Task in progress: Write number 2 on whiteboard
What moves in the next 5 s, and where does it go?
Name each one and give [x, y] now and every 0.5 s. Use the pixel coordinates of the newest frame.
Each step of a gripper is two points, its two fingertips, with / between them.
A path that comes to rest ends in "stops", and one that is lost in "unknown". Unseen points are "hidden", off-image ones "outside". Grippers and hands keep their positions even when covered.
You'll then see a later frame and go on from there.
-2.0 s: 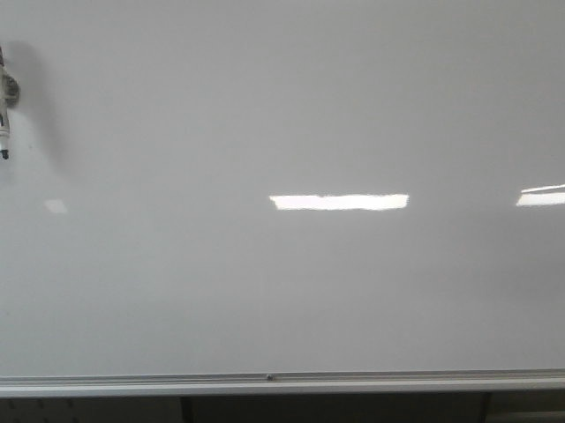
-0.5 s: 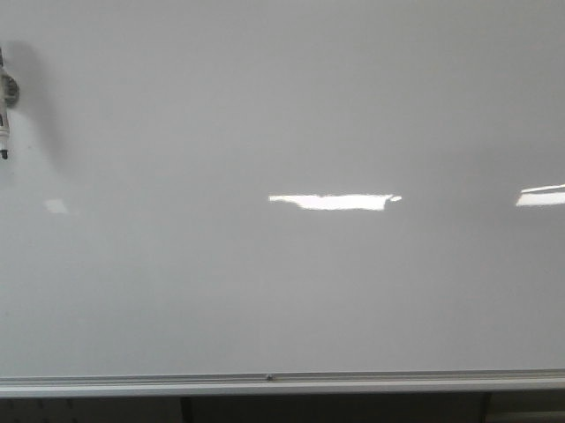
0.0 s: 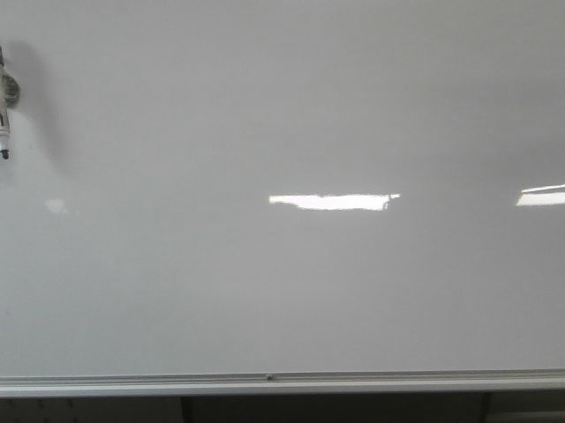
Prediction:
black-tipped marker with taped magnet: [4, 97] [4, 97] [4, 97] [4, 97] [4, 97] [4, 97] [3, 95] [2, 89] hidden [48, 46] [116, 54]
left gripper: outside outside outside outside outside [28, 52]/[34, 114] [38, 69]/[30, 123] [36, 69]/[14, 123] outside [30, 46]/[35, 79] [93, 58]/[99, 98]

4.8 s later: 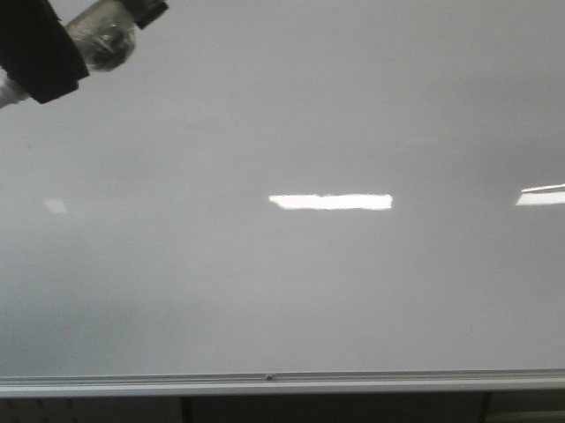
black-tipped marker with taped magnet: [76, 49] [161, 60] [185, 63] [194, 58] [200, 55] [250, 49] [496, 3] [497, 11] [493, 20] [481, 32] [498, 49]
left gripper: [58, 51]/[65, 86] [133, 66]/[138, 111] [156, 70]/[159, 123] [164, 67]/[168, 119] [169, 65]/[173, 116] [140, 22]/[141, 88] outside outside outside outside outside
right gripper: outside outside [443, 9]/[432, 0] [355, 19]/[337, 0] [300, 25]/[278, 0] [344, 25]/[322, 0] outside outside outside [493, 32]/[490, 14] [512, 56]/[503, 16]

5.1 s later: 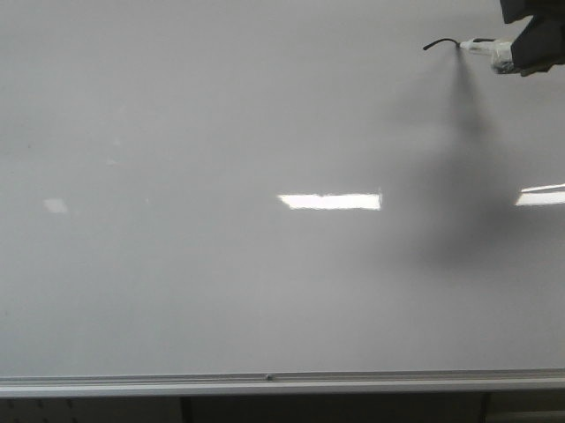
black-tipped marker with taped magnet: [504, 52] [483, 110] [491, 76] [430, 77] [372, 66] [362, 53] [362, 53] [362, 54] hidden hidden hidden
left gripper: outside outside outside outside [238, 0]/[216, 44] [294, 12]/[282, 90] [289, 40]/[287, 118] [288, 43]/[287, 116] outside outside outside
right gripper: [518, 62]/[508, 16] [491, 133]/[476, 76] [510, 99]/[509, 69] [505, 100]/[497, 66] [489, 90]/[470, 45] [484, 78]/[463, 31] [487, 77]/[463, 31] [503, 76]/[460, 31] outside outside outside

